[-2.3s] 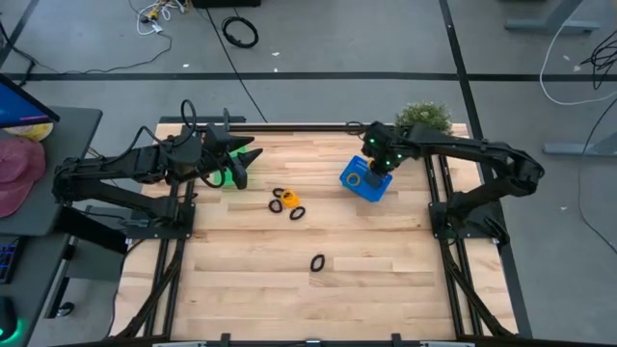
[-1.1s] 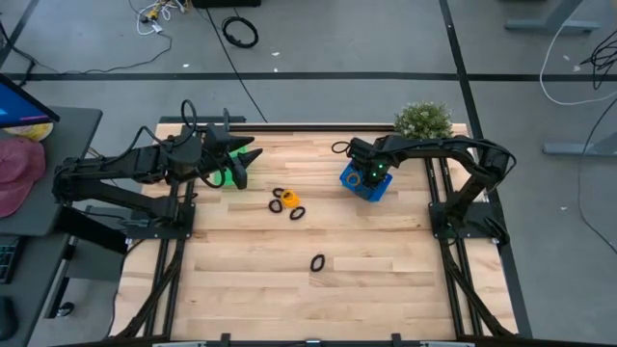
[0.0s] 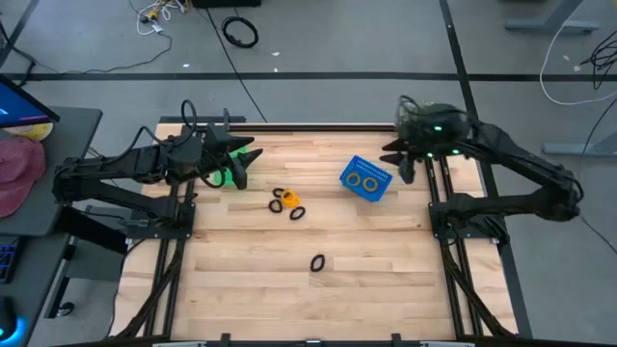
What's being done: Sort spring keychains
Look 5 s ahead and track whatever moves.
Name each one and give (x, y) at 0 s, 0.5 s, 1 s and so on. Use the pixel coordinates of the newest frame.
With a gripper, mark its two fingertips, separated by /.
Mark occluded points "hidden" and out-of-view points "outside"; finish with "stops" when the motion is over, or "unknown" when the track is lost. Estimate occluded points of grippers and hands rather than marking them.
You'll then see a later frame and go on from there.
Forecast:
robot's left gripper: (255, 139)/(262, 149) (256, 141)/(264, 152) (258, 144)/(265, 154) (258, 144)/(265, 155) (256, 155)/(261, 166) (245, 155)/(249, 168) (243, 160)/(246, 173) stops
robot's right gripper: (379, 159)/(382, 150) (386, 158)/(386, 151) (389, 179)/(389, 178) (340, 188)/(340, 188) (293, 200)/(293, 200) (285, 213)/(285, 211) (309, 243)/(305, 229) (316, 255)/(313, 243) (320, 262)/(317, 251) (317, 260)/(314, 251) (317, 257)/(317, 257)

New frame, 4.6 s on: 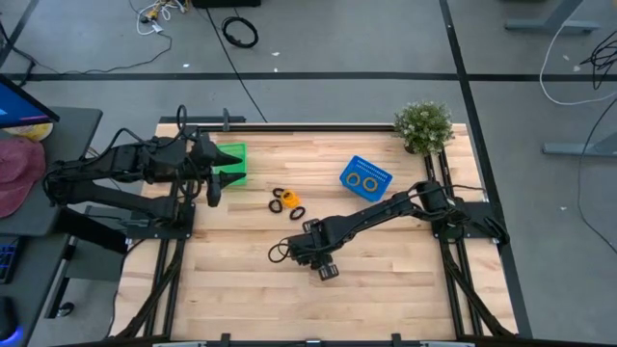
black spring keychain: (317, 262) (315, 261) (318, 260) (318, 260) (314, 262) (313, 262) (312, 262) (310, 265) (309, 266) (310, 259) (311, 251)
robot's right gripper: (317, 259)/(315, 252) (317, 257)/(317, 257) (318, 253)/(318, 253) (325, 263)/(323, 253) (326, 263)/(325, 254) (326, 259)/(326, 258) (318, 259)/(319, 252) (312, 262)/(313, 251) (314, 264)/(315, 255) (312, 260)/(312, 259) (314, 252)/(314, 252)

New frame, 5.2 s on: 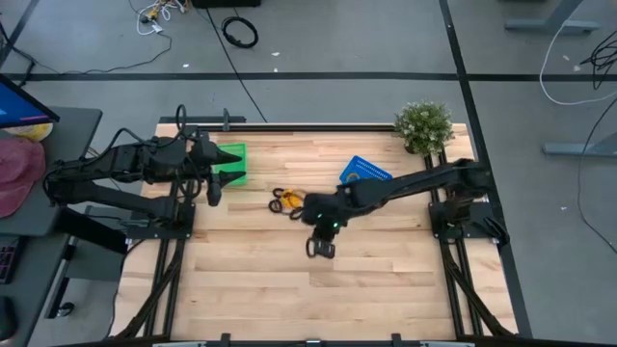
black spring keychain: (311, 248) (304, 218) (313, 190) (319, 161) (291, 144) (282, 143) (284, 143) (281, 143) (263, 139) (245, 135) hidden
robot's left gripper: (242, 159)/(246, 172) (242, 159)/(246, 172) (244, 157)/(247, 170) (247, 147)/(250, 161) (269, 144)/(272, 159) (285, 142)/(289, 158) (285, 148)/(287, 157) (286, 151)/(286, 154) (286, 151)/(286, 154) (265, 143)/(265, 145) (218, 119)/(219, 120)
robot's right gripper: (314, 239)/(314, 239) (310, 213)/(310, 212) (317, 187)/(317, 186) (331, 151)/(332, 151) (298, 136)/(298, 136) (289, 139)/(289, 138) (290, 135)/(290, 134) (290, 135)/(290, 134) (287, 144)/(291, 136) (308, 153)/(316, 139) (310, 152)/(318, 138)

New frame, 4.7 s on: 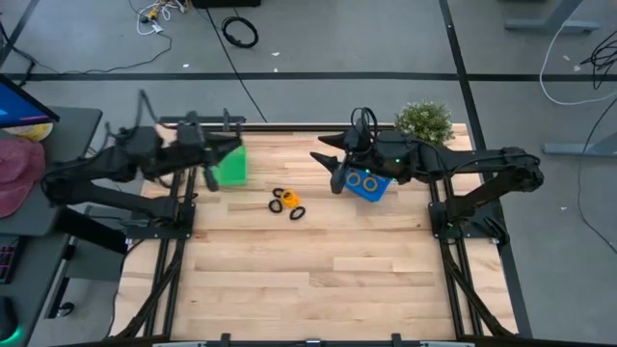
black spring keychain: (238, 133) hidden hidden hidden hidden hidden hidden (232, 160) stops
robot's left gripper: (241, 139)/(242, 140) (200, 97)/(202, 97) (196, 77)/(198, 77) (210, 88)/(212, 88) (224, 133)/(226, 133) (232, 156)/(233, 157) (233, 158)/(234, 158) (233, 158)/(237, 159) (229, 153)/(240, 155) (229, 133)/(239, 135) (239, 140)/(242, 152)

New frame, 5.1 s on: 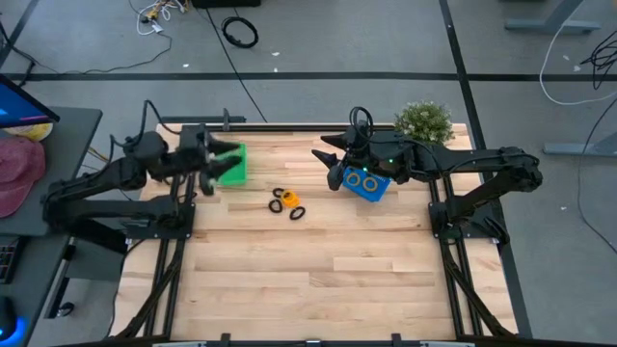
robot's left gripper: (242, 146)/(243, 158) (256, 155)/(257, 159) (289, 159)/(290, 162) (283, 159)/(285, 164) (265, 177)/(276, 183) (263, 195)/(274, 201) (265, 201)/(275, 206) (264, 203)/(275, 208) (265, 204)/(271, 207) (268, 204)/(269, 205) (269, 201)/(270, 202)

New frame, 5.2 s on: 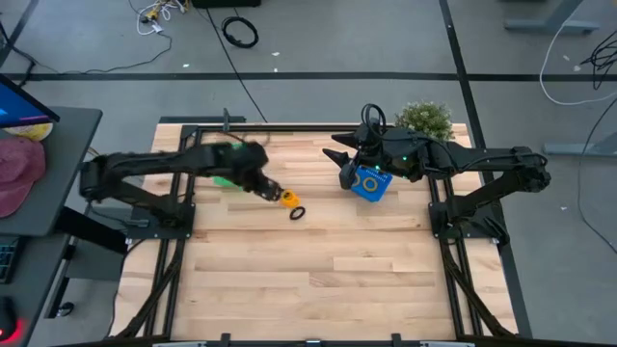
black spring keychain: (271, 192) (281, 162) (264, 172) (230, 157) (210, 123) (206, 112) hidden hidden (223, 131) (229, 161) (233, 173)
robot's left gripper: (270, 188)/(271, 189) (279, 156)/(279, 158) (261, 161)/(261, 162) (224, 154)/(224, 155) (209, 118)/(210, 118) (205, 109)/(206, 109) (192, 77)/(193, 77) (211, 102)/(212, 102) (218, 126)/(219, 126) (226, 157)/(227, 157) (229, 168)/(230, 168)

